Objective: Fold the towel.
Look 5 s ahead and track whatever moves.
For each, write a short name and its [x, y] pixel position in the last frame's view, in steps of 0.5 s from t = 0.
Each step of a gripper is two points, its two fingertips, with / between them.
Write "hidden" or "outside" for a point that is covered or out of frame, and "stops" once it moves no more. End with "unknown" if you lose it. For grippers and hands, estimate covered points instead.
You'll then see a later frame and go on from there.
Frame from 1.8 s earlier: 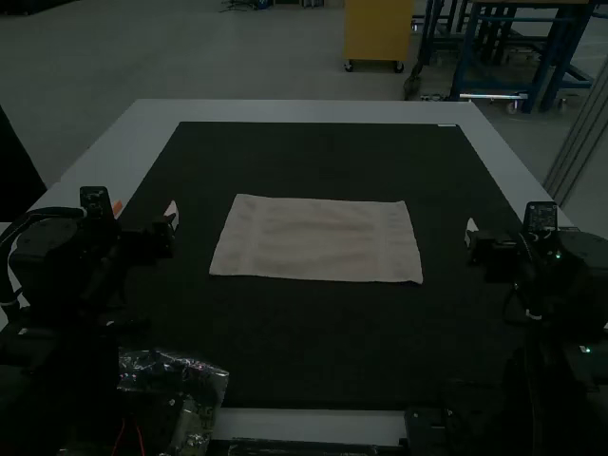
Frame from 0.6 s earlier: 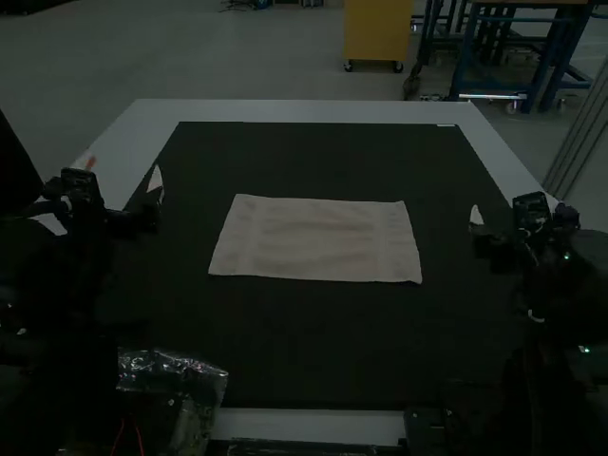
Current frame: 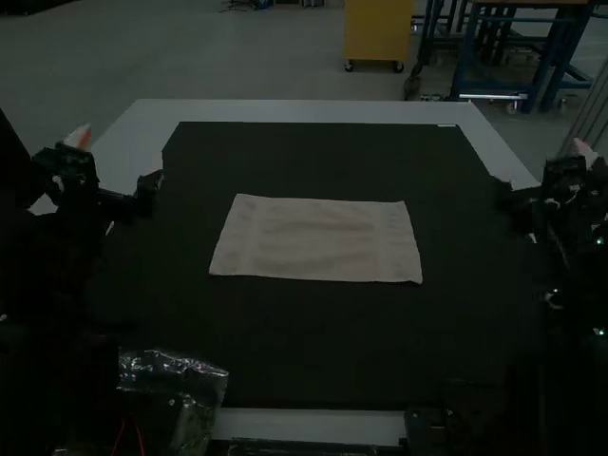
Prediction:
robot's left gripper: [93, 141]/[156, 156] [141, 164]/[187, 164] [163, 205]/[201, 203] [179, 203]/[215, 201] [195, 205]/[228, 203] [202, 211]/[234, 211] [211, 214]/[239, 216] [226, 215]/[226, 215] [218, 213]/[218, 213] stops
robot's right gripper: [507, 165]/[577, 148] [473, 154]/[520, 157] [458, 186]/[502, 187] [422, 224]/[459, 224] [391, 220]/[424, 217] [387, 222]/[418, 219] [386, 220]/[417, 218] [404, 217]/[404, 217] [400, 210]/[400, 210] [400, 201]/[400, 201] [413, 210]/[413, 210]

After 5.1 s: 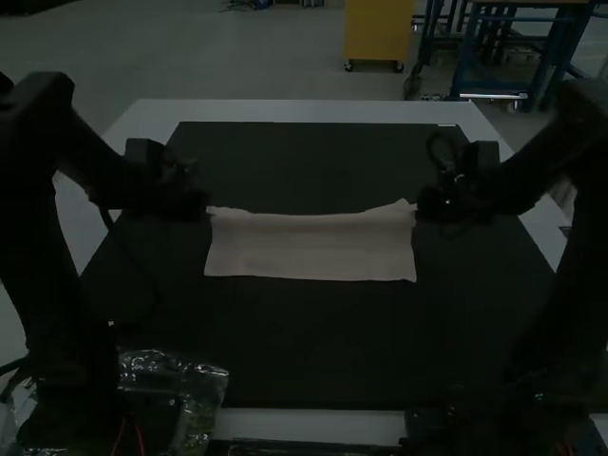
beige towel: [312, 245] [312, 252] [311, 257] [310, 260] [310, 260] [310, 260] [317, 259] [318, 256] [301, 253] [281, 254] [272, 255]
robot's left gripper: [213, 212]/[213, 212] [208, 219]/[208, 219] [203, 223]/[203, 223] [176, 234]/[212, 238] [161, 204]/[200, 204] [163, 203]/[201, 201] [163, 199]/[202, 197] [164, 205]/[202, 203] [163, 205]/[201, 204] [149, 201]/[188, 198] [128, 206]/[169, 203]
robot's right gripper: [413, 210]/[413, 210] [416, 224]/[416, 224] [420, 237]/[420, 237] [405, 251]/[438, 253] [402, 244]/[434, 246] [390, 257]/[421, 258] [398, 261]/[398, 261] [406, 240]/[406, 240] [351, 224]/[351, 224] [290, 235]/[290, 235] [263, 240]/[263, 240]

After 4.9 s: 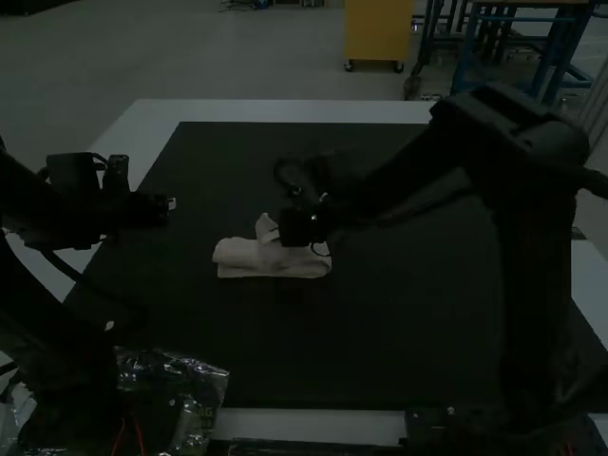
robot's left gripper: [131, 205]/[171, 202] [126, 207]/[167, 204] [126, 207]/[167, 205] [125, 203]/[166, 202] [127, 203]/[167, 202] [128, 203]/[168, 202] [131, 189]/[171, 186] [124, 73]/[171, 70] [29, 30]/[97, 29] outside/[56, 38] [64, 124]/[133, 133]
robot's right gripper: [266, 241]/[266, 241] [248, 234]/[248, 234] [204, 237]/[230, 234] [240, 200]/[240, 200] [247, 232]/[247, 232] [249, 259]/[249, 259] [257, 212]/[257, 212] [328, 24]/[353, 35] outside outside [562, 112]/outside

